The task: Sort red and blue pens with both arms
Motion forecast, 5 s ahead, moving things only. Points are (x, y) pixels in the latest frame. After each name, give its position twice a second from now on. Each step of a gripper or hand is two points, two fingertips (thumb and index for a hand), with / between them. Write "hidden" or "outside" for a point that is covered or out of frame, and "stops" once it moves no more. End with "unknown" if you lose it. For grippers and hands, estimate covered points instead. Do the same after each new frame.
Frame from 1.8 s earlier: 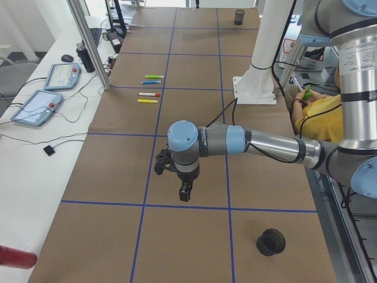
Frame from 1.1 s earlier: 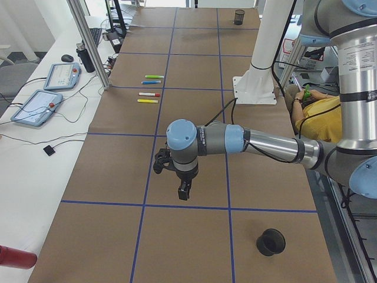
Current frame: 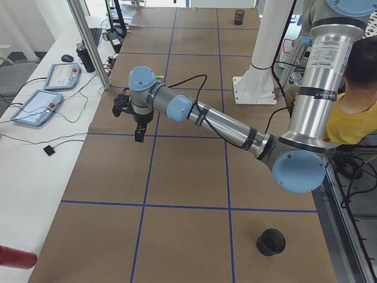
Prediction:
hand on the left: outside outside (306, 89)/(307, 86) (303, 87)/(302, 83) (300, 85)/(298, 81) (295, 87)/(292, 83) (291, 89)/(287, 86) stops
hand on the right: outside outside (308, 84)/(304, 87) (310, 85)/(306, 89) (311, 87)/(308, 90) (310, 88)/(306, 92) (309, 90)/(305, 95) (306, 93)/(304, 98) (304, 96)/(304, 101) stops
robot's left gripper: (141, 141)/(146, 124) (139, 118)/(146, 103) (147, 106)/(153, 93) (158, 97)/(162, 86) (155, 94)/(157, 83) (152, 96)/(153, 87) (158, 97)/(159, 90) (158, 97)/(159, 92) (158, 98)/(159, 93) stops
robot's right gripper: (175, 7)/(172, 2) (170, 13)/(168, 9) (169, 24)/(167, 19) (170, 30)/(168, 25) stops

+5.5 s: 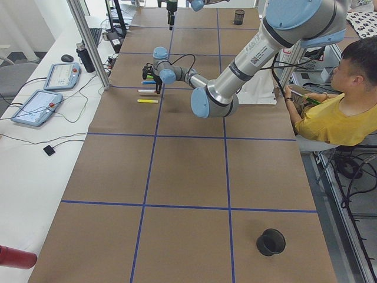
white pen with red cap: (149, 91) (150, 84) (151, 89) (152, 101) (152, 113) (167, 143) (200, 181) (242, 216) (267, 231) (278, 227) (287, 225)
hand on the right: (304, 96)/(303, 100) (302, 96)/(300, 100) (300, 93)/(297, 97) (296, 88)/(293, 92) (293, 83)/(290, 87) (291, 81)/(287, 86) stops
robot's left gripper: (159, 94)/(159, 92) (160, 87)/(160, 85) (166, 85)/(167, 83) (171, 93)/(172, 91) (167, 117)/(169, 116) (180, 148)/(183, 145) (225, 192)/(225, 187) (268, 221)/(265, 215) (293, 224)/(289, 219) (298, 208)/(294, 205) (299, 206)/(294, 204)

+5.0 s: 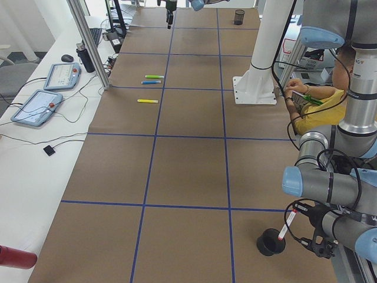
white pen with red cap: (287, 225) (287, 228) (286, 233) (283, 236) (278, 238) (273, 240) stops
hand on the right: (290, 81)/(285, 88) (296, 73)/(293, 79) (301, 60)/(298, 66) (303, 52)/(299, 59) (303, 53)/(298, 59) (303, 54)/(298, 60) (303, 52)/(298, 59) (302, 50)/(298, 59) (302, 49)/(298, 59) (304, 49)/(299, 58) (311, 49)/(307, 54)
robot's left gripper: (299, 206)/(294, 204) (296, 209)/(291, 208) (292, 214)/(288, 214) (292, 219)/(287, 219) (297, 222)/(283, 220) (301, 229)/(280, 223) (297, 247)/(276, 232) (269, 258)/(252, 232) (221, 251)/(213, 223) (198, 239)/(196, 212) (196, 237)/(194, 210)
robot's right gripper: (169, 31)/(167, 25) (168, 31)/(167, 25) (168, 31)/(167, 25) (168, 31)/(166, 25) (168, 31)/(166, 25) (168, 31)/(166, 25) (168, 31)/(166, 25) (168, 32)/(167, 26) (169, 36)/(167, 30) (165, 49)/(165, 43) (157, 65)/(159, 58)

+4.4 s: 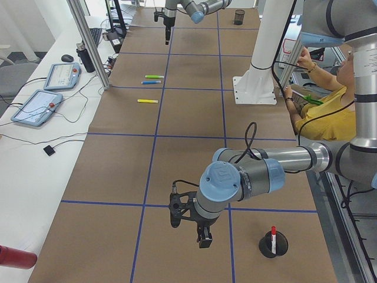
blue pen: (151, 82) (151, 82) (151, 82) (151, 82) (151, 82) (151, 82) (150, 79) (148, 73) (146, 67) (153, 51) (160, 35)
hand on the right: (302, 50)/(297, 59) (310, 49)/(306, 54) (318, 48)/(314, 50) (326, 48)/(323, 46) (326, 48)/(323, 45) (325, 48)/(322, 45) (326, 48)/(323, 45) (327, 48)/(324, 45) (328, 48)/(325, 45) outside outside
robot's left gripper: (200, 240)/(197, 213) (197, 237)/(195, 210) (196, 237)/(194, 210) (196, 237)/(194, 209) (196, 237)/(194, 209) (196, 237)/(194, 209) (196, 237)/(194, 209) (195, 235)/(194, 208) (186, 222)/(187, 198) (180, 207)/(185, 186) (179, 204)/(184, 183)
robot's right gripper: (166, 46)/(166, 41) (159, 62)/(160, 55) (156, 78)/(157, 70) (156, 85)/(157, 77) (156, 86)/(157, 82) (157, 86)/(157, 83) (157, 85)/(157, 84) (153, 81)/(153, 79) (153, 70)/(153, 69) (160, 54)/(160, 53) (168, 37)/(168, 35)

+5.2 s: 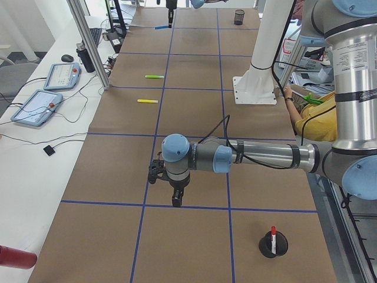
blue pen: (163, 27) (179, 13) (194, 1) (212, 1) (229, 1) hidden hidden hidden hidden hidden (239, 14)
robot's left gripper: (179, 204)/(183, 183) (177, 202)/(182, 182) (178, 197)/(183, 176) (177, 194)/(182, 174) (176, 192)/(182, 172) (175, 188)/(181, 169) (174, 184)/(180, 165) (174, 181)/(181, 162) stops
robot's right gripper: (170, 29)/(170, 28) (182, 15)/(182, 14) (200, 5)/(200, 4) (222, 6)/(222, 5) (233, 7)/(234, 7) (235, 3)/(236, 4) (236, 4)/(237, 5) (235, 7)/(237, 8) (237, 9)/(239, 10) (239, 9)/(240, 10) (241, 10)/(242, 11)

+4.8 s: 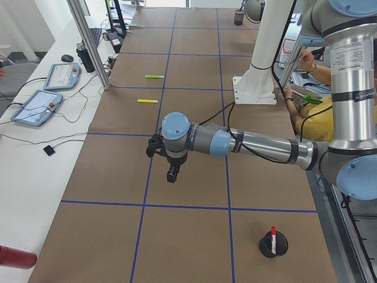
robot's left gripper: (174, 179)/(181, 161) (174, 179)/(181, 160) (174, 178)/(181, 160) (174, 178)/(181, 160) (174, 181)/(181, 162) (177, 184)/(183, 165) (179, 186)/(185, 166) (182, 188)/(188, 169) (184, 188)/(189, 169) (185, 189)/(190, 170) (187, 190)/(192, 170)
robot's right gripper: (240, 10)/(242, 11) (241, 10)/(243, 11) (239, 6)/(246, 11) (239, 1)/(247, 6) outside outside outside outside (186, 10)/(186, 5) (189, 14)/(189, 8) (191, 14)/(191, 9)

